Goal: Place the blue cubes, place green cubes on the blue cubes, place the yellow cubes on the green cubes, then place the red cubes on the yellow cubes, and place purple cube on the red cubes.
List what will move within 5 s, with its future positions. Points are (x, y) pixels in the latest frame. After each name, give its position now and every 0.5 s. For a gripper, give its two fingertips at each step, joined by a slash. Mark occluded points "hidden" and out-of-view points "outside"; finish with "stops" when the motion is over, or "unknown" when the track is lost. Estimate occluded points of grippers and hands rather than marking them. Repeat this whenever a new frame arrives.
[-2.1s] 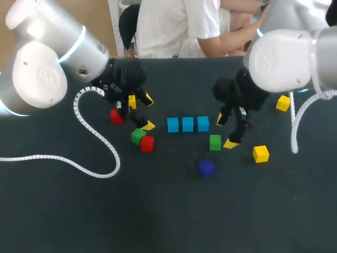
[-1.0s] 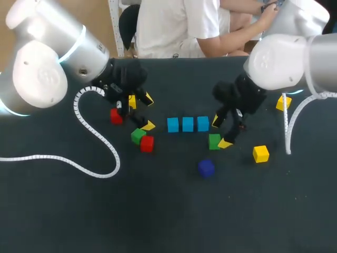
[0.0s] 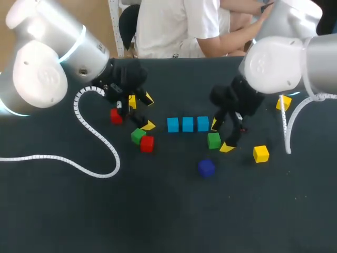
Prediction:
green cube: (214, 141) (214, 141) (214, 139) (213, 138) (213, 125) (204, 119) (198, 117) (197, 117) stops
robot's right gripper: (223, 151)/(215, 130) (221, 150)/(213, 129) (218, 145)/(214, 132) (217, 142)/(215, 135) (220, 128)/(218, 120) (208, 122)/(207, 114) (203, 120)/(202, 113) (202, 121)/(201, 114) (201, 121)/(199, 113) stops

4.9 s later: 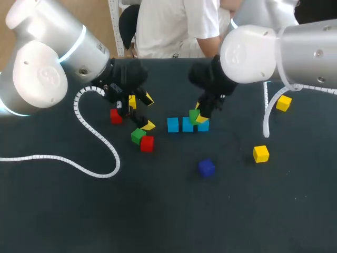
robot's left gripper: (151, 104)/(152, 126) (151, 104)/(152, 126) (151, 104)/(152, 126) (151, 104)/(152, 126) (151, 104)/(152, 126) (151, 104)/(152, 126) (151, 104)/(152, 126) (147, 110)/(139, 135) (136, 116)/(128, 138) (136, 117)/(128, 138) (137, 120)/(124, 141)
robot's right gripper: (199, 121)/(198, 114) (200, 121)/(199, 114) (199, 125)/(196, 106) (211, 119)/(206, 100) (223, 116)/(220, 97) (232, 118)/(228, 98) stops

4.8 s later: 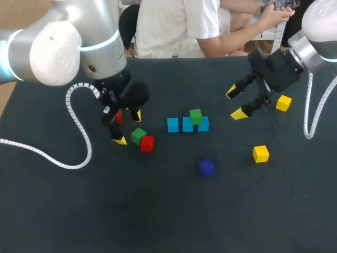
robot's left gripper: (137, 121)/(124, 142) (142, 119)/(127, 139) (143, 120)/(128, 139) (140, 120)/(126, 139) (140, 121)/(126, 141) (138, 124)/(129, 137) (137, 125)/(126, 143) (138, 125)/(128, 143) (139, 125)/(131, 144) (138, 129)/(133, 140) (138, 132)/(135, 139)

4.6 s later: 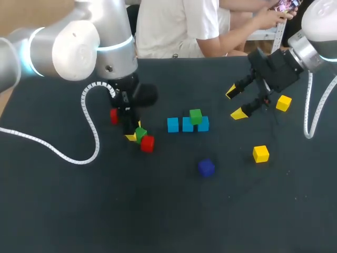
green cube: (140, 135) (140, 135) (140, 135) (141, 132) (145, 126) (154, 119) (153, 117) (153, 116) (156, 113) (173, 118) (183, 120)
robot's left gripper: (137, 131)/(134, 139) (138, 132)/(134, 140) (137, 133)/(135, 140) (134, 129)/(134, 136) (137, 123)/(138, 131) (146, 115)/(147, 123) (145, 113)/(146, 121) (145, 113)/(146, 122) (150, 104)/(151, 113) (170, 114)/(172, 123) (173, 119)/(175, 127)

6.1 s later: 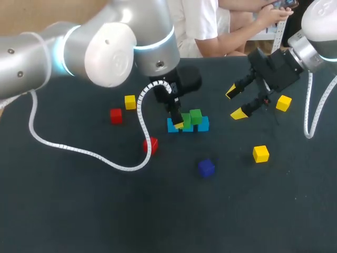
robot's left gripper: (176, 119)/(179, 126) (172, 118)/(175, 125) (173, 117)/(175, 124) (172, 117)/(175, 124) (172, 115)/(174, 122) (174, 113)/(176, 120) (173, 117)/(175, 123) (172, 114)/(174, 120) (172, 115)/(175, 121) (173, 115)/(176, 122) (172, 112)/(177, 125)

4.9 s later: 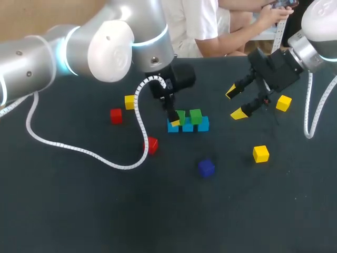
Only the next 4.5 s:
robot's left gripper: (172, 114)/(176, 123) (172, 103)/(179, 124) (164, 101)/(172, 124) (163, 105)/(166, 131) (158, 100)/(159, 126) (153, 102)/(153, 128) (152, 101)/(151, 127) (152, 99)/(152, 125) (147, 99)/(147, 126) (144, 100)/(144, 127)

